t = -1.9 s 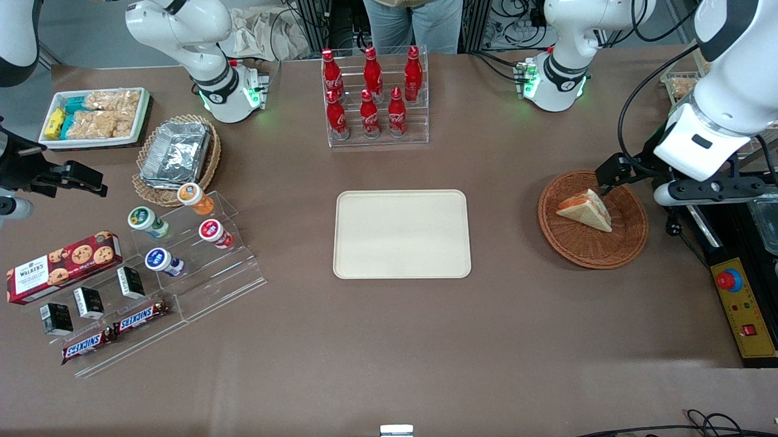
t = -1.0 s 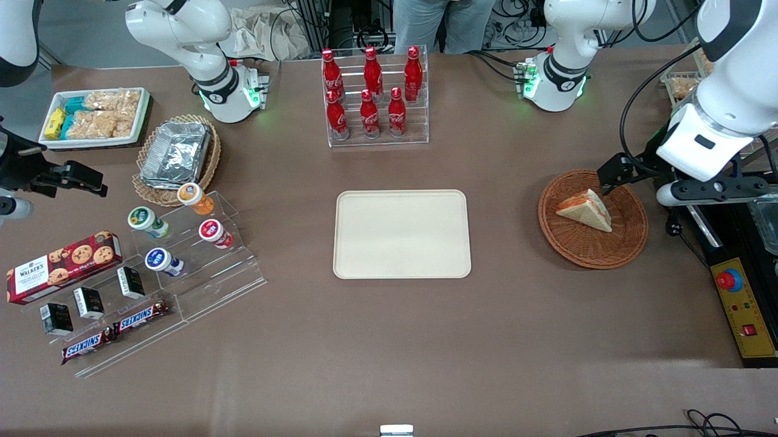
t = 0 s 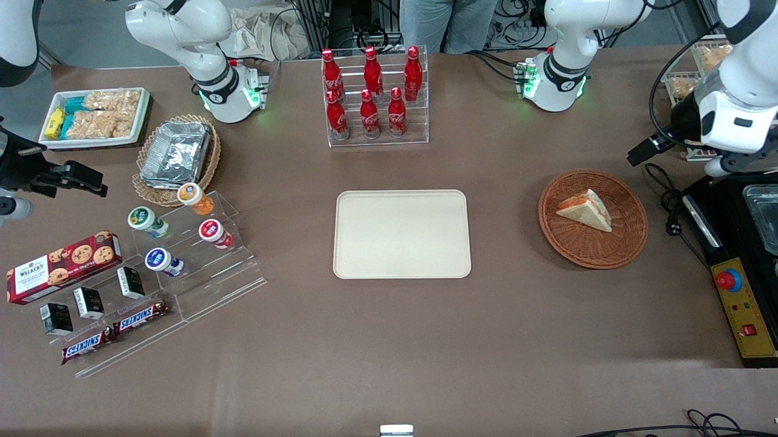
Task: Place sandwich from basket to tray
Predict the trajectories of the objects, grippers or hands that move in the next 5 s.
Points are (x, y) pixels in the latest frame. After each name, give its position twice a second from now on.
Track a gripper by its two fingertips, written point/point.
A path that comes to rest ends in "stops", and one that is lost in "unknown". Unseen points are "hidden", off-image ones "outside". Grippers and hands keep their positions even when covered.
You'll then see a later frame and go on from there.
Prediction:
triangular sandwich: (586, 211) (586, 211) (586, 211) (586, 211) (586, 211) (586, 211) (586, 211) (592, 204) (607, 187) (593, 181) (566, 177)
gripper: (632, 163)/(668, 142) (615, 164)/(642, 140) (611, 181)/(631, 156) (596, 198)/(612, 173) (587, 211)/(602, 187) (582, 215)/(595, 190) (578, 218)/(590, 197) (585, 213)/(591, 203) (598, 186)/(606, 179) (588, 174)/(599, 170) (558, 162)/(570, 161)

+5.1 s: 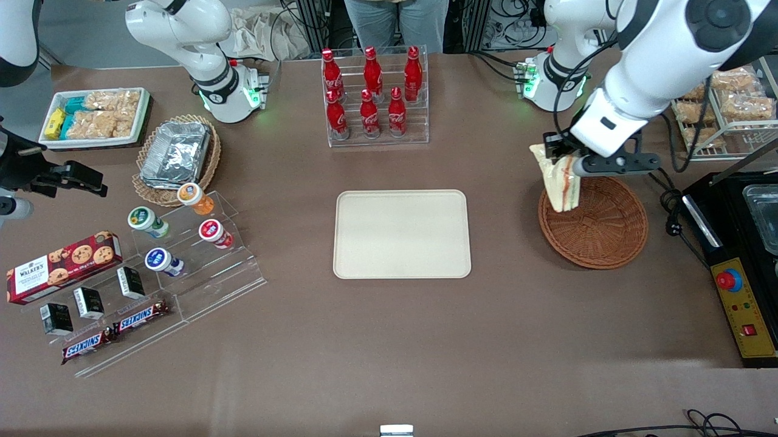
triangular sandwich: (558, 176) (518, 187) (493, 202) (469, 218) (452, 229) stops
gripper: (551, 162)/(563, 162) (509, 167)/(521, 168) (479, 180)/(490, 181) (455, 197)/(465, 198) (446, 213)/(455, 214) (448, 215)/(456, 216) (445, 216)/(453, 217) (445, 218)/(453, 219) (439, 218)/(466, 222) (437, 218)/(468, 221) (435, 213)/(467, 216)

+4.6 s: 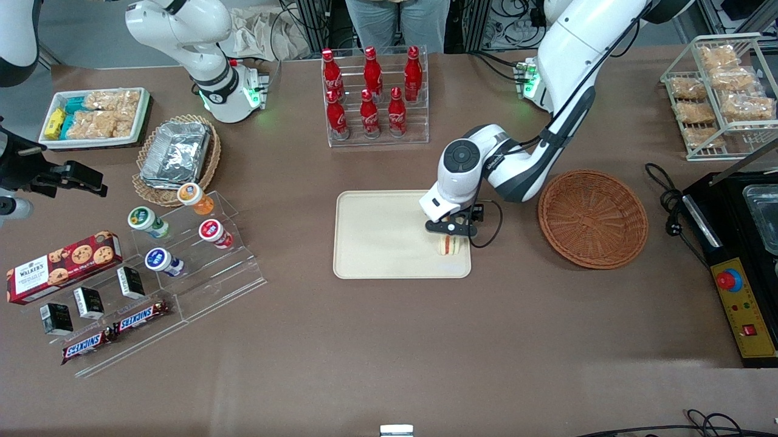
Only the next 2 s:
gripper: (437, 218)/(468, 222) (434, 213)/(467, 214) (440, 219)/(478, 212) (475, 230)/(517, 225) (557, 198)/(604, 197)

